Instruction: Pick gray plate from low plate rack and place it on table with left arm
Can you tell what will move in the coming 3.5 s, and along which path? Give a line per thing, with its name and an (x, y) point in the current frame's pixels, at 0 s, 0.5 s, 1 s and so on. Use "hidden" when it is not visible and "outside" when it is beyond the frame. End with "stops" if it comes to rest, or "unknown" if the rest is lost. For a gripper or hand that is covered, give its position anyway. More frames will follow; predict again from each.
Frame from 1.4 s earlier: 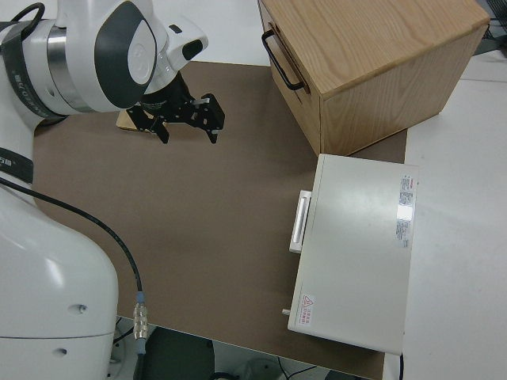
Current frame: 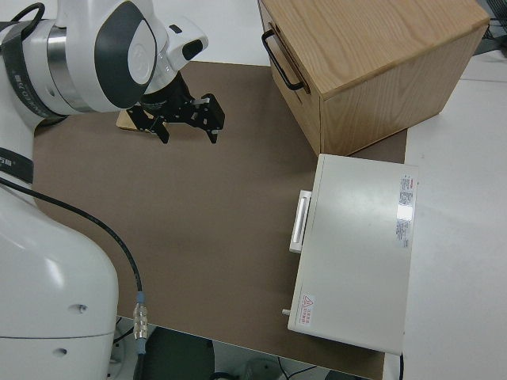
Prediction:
gray plate: hidden hidden hidden hidden (20, 181) (26, 187) (32, 193) (33, 194)

